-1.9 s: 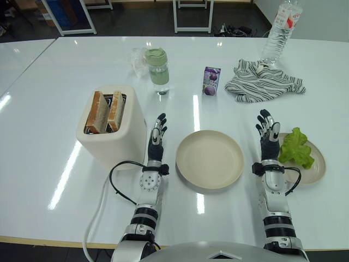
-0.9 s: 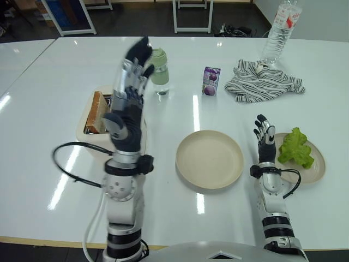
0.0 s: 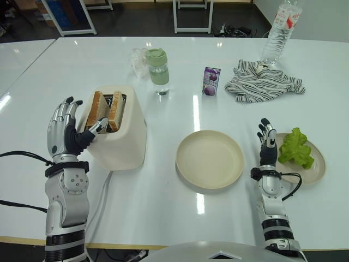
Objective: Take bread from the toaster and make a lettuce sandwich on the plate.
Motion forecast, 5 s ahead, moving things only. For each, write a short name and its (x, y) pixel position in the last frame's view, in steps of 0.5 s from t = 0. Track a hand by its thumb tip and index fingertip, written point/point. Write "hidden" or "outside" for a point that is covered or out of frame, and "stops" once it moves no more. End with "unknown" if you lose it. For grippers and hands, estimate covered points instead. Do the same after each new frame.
slice of bread: (99, 114) (98, 113) (102, 115) (91, 65) (189, 102) (214, 146) (216, 163) (214, 163) stops
left robot hand: (106, 120)/(81, 102) (103, 122)/(87, 110) (102, 124)/(92, 116) (81, 79)/(67, 64) (173, 103)/(167, 89) (204, 137)/(200, 128) (209, 155)/(208, 142) (220, 154)/(216, 115) (216, 149)/(212, 109) (187, 143)/(189, 111) (180, 142)/(182, 112)
right robot hand: (273, 130)/(264, 119) (275, 132)/(266, 120) (276, 132)/(267, 120) (275, 133)/(266, 121) (273, 134)/(265, 123) (280, 136)/(272, 126) (282, 137)/(274, 127) (282, 138)/(273, 127) (287, 136)/(278, 120) (298, 146)/(317, 120) (291, 161)/(311, 137)

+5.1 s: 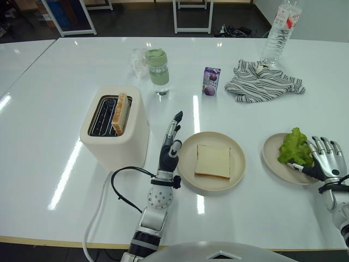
green lettuce leaf: (296, 148) (294, 145) (289, 136) (258, 126) (206, 141) (210, 156) (212, 159) (215, 161) stops
left robot hand: (179, 142)/(182, 112) (181, 143)/(183, 113) (183, 144)/(185, 115) (184, 145)/(186, 118) (183, 145)/(185, 118) (183, 145)/(185, 118) (183, 145)/(185, 118) (184, 145)/(185, 119) (171, 137)/(162, 107) (139, 116)/(105, 76) (128, 109)/(97, 77)
right robot hand: (288, 164)/(307, 141) (300, 160)/(307, 148) (308, 146)/(308, 134) (283, 128)/(277, 111) (222, 142)/(216, 128) (230, 159)/(226, 147) (241, 162)/(242, 143) (253, 165)/(258, 139) (265, 160)/(274, 130) (280, 144)/(290, 117) (277, 143)/(289, 117)

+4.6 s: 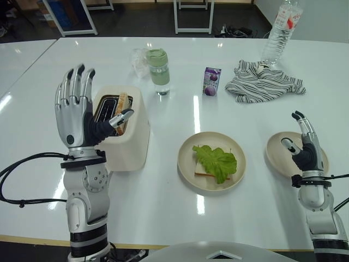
slice of bread: (121, 114) (120, 109) (120, 104) (119, 92) (165, 100) (227, 138) (223, 147) (224, 151) (220, 152) (219, 153) (217, 155)
left robot hand: (133, 111)/(93, 70) (127, 108)/(98, 79) (122, 105)/(103, 87) (115, 96)/(103, 87) (154, 101)/(144, 91) (212, 125)/(208, 116) (214, 131)/(210, 124) (218, 135)/(213, 128) (214, 137)/(209, 131) (212, 138)/(207, 131) (212, 135)/(205, 126)
right robot hand: (282, 140)/(293, 114) (276, 144)/(288, 118) (269, 148)/(283, 122) (263, 151)/(278, 125) (263, 151)/(278, 126) (264, 151)/(279, 127) (262, 153)/(278, 131) (262, 154)/(277, 132) (253, 161)/(267, 130) (227, 182)/(234, 143) (211, 195)/(212, 156)

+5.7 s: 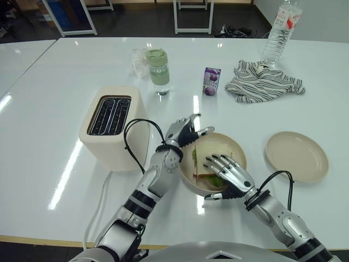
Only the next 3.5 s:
slice of bread: (211, 163) (214, 163) (215, 163) (215, 163) (212, 156) (212, 135) stops
slice of bread: (213, 160) (220, 157) (222, 157) (222, 157) (219, 151) (216, 130) stops
green lettuce leaf: (214, 166) (218, 165) (219, 165) (219, 165) (216, 159) (214, 137) stops
round beige plate: (212, 162) (212, 162) (212, 162) (212, 162) (209, 156) (208, 134) stops
left robot hand: (214, 129)/(200, 115) (244, 134)/(233, 101) (201, 141)/(204, 120) (170, 202)/(174, 196) (182, 189)/(185, 182) (192, 166)/(192, 159) (181, 142)/(189, 125) (174, 128)/(187, 105)
right robot hand: (205, 198)/(204, 164) (209, 195)/(210, 162) (223, 177)/(229, 137) (263, 204)/(260, 196) (236, 191)/(234, 184) (230, 164)/(230, 158) (259, 145)/(252, 128) (277, 134)/(266, 110)

